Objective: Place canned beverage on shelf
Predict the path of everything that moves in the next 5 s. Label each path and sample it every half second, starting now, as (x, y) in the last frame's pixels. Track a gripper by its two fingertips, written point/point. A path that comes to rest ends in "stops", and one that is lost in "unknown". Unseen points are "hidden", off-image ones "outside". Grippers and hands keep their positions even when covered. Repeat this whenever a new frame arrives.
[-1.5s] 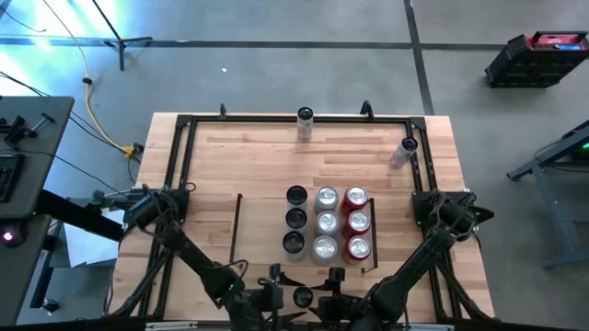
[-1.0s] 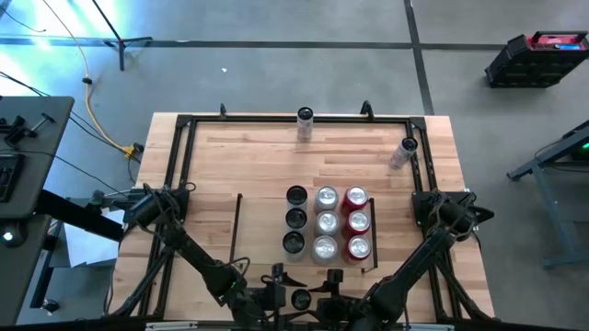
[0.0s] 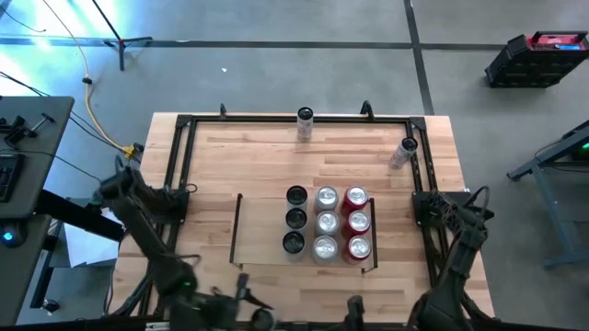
slim silver can with black lid: (265, 321) (263, 275) (260, 228) (260, 201) (262, 201) stops
robot's left gripper: (274, 312)/outside (253, 245)/(250, 267) (268, 200)/(265, 219) (268, 186)/(266, 202) (268, 186)/(266, 203) (271, 188)/(269, 207) (270, 185)/(268, 206) (266, 187)/(263, 209) (260, 193)/(255, 216) stops
robot's right gripper: outside outside (337, 316)/(335, 290) (325, 278)/(325, 255) (328, 263)/(329, 239) (327, 255)/(329, 232) (328, 253)/(330, 230) (321, 248)/(323, 227) (310, 242)/(311, 222) stops

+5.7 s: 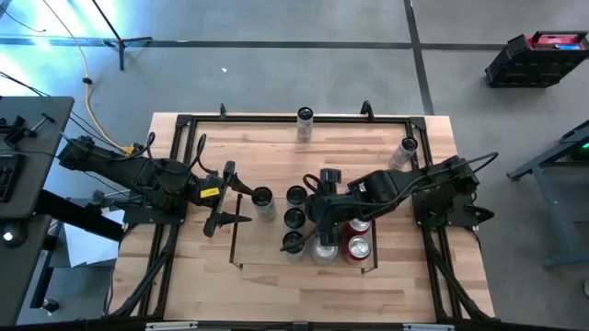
robot's left gripper: (259, 197)/(253, 219) (259, 197)/(253, 220) (258, 199)/(252, 222) (258, 199)/(252, 222) (258, 199)/(252, 222) (258, 201)/(251, 223) (255, 210)/(246, 233) stops
robot's right gripper: (311, 217)/(311, 199) (308, 218)/(307, 200) (307, 218)/(307, 200) (308, 224)/(307, 205) (309, 229)/(308, 211) (311, 252)/(310, 232) (321, 252)/(321, 233) (340, 247)/(341, 228) (339, 237)/(340, 218) stops

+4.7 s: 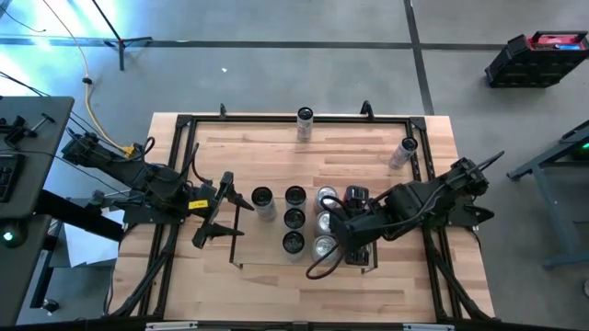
slim silver can with black lid: (403, 153) (403, 153) (403, 153) (403, 153) hidden hidden hidden hidden hidden hidden (301, 113)
robot's left gripper: (255, 211)/(246, 234) (255, 211)/(246, 234) (255, 211)/(246, 234) (255, 211)/(246, 234) (252, 218)/(241, 241) (247, 229)/(235, 252) (247, 229)/(235, 251) (246, 230)/(234, 253) (245, 232)/(233, 254) (242, 216)/(235, 239) (213, 155)/(218, 176)
robot's right gripper: (338, 238)/(339, 219) (340, 237)/(341, 218) (338, 238)/(338, 220) (339, 231)/(340, 212) (366, 147)/(380, 134) (389, 137)/(412, 134) (398, 138)/(420, 141) (396, 141)/(416, 147) (399, 141)/(413, 145) (387, 115)/(402, 116) (335, 96)/(352, 92)

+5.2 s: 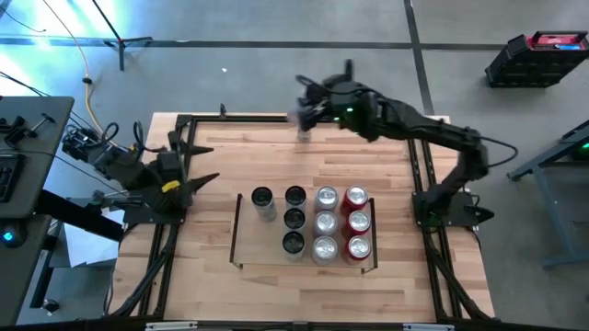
slim silver can with black lid: (301, 113) (260, 123) (251, 130) (250, 135) (248, 134) (235, 143) (215, 189) (227, 239) (233, 241) (239, 242) (251, 236)
robot's left gripper: (215, 150)/(221, 173) (219, 127)/(231, 153) (241, 116)/(255, 140) (256, 118)/(268, 141) (257, 123)/(265, 140) (237, 125)/(244, 143) (226, 185)/(221, 206) (237, 231)/(239, 254) (248, 244)/(255, 263) (242, 237)/(249, 253) (253, 227)/(262, 242)
robot's right gripper: (301, 98)/(316, 91) (257, 110)/(270, 98) (248, 127)/(259, 111) (248, 128)/(260, 114) (248, 129)/(262, 115) (260, 123)/(275, 100) (290, 175)/(306, 147) (315, 210)/(331, 183) (311, 252)/(325, 223) (317, 279)/(329, 248) (320, 283)/(333, 252)

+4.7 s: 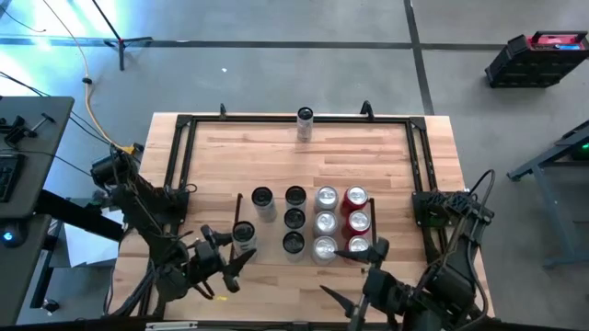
slim silver can with black lid: (245, 238) (256, 234) (260, 232) (259, 234) stops
robot's left gripper: (246, 232)/(254, 248) (255, 228)/(265, 242) (260, 225)/(270, 241) (260, 224)/(271, 241) (258, 226)/(270, 246) (257, 226)/(268, 247) (250, 225)/(261, 246) (245, 216)/(256, 238) (233, 243)/(236, 270) (239, 251)/(241, 270) (252, 252)/(253, 258)

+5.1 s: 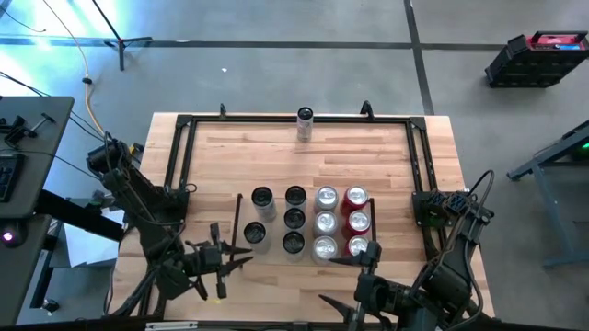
slim silver can with black lid: (257, 237) (259, 235) (260, 234) (260, 234) (260, 234) (260, 234) (260, 233) (260, 229) stops
robot's left gripper: (252, 252)/(253, 257) (253, 246)/(253, 247) (250, 239)/(250, 239) (248, 234)/(248, 234) (249, 228)/(249, 228) (245, 241)/(245, 241) (250, 230)/(250, 230) (246, 239)/(246, 240) (247, 234)/(247, 234) (251, 231)/(251, 231) (239, 231)/(239, 231)
robot's right gripper: (320, 293)/(329, 260) (320, 294)/(329, 261) (316, 287)/(325, 255) (285, 264)/(290, 232) (262, 232)/(265, 203) (253, 232)/(253, 204) (257, 230)/(256, 203) (252, 223)/(253, 195) (252, 223)/(255, 195) (264, 219)/(270, 192) (289, 194)/(299, 167)

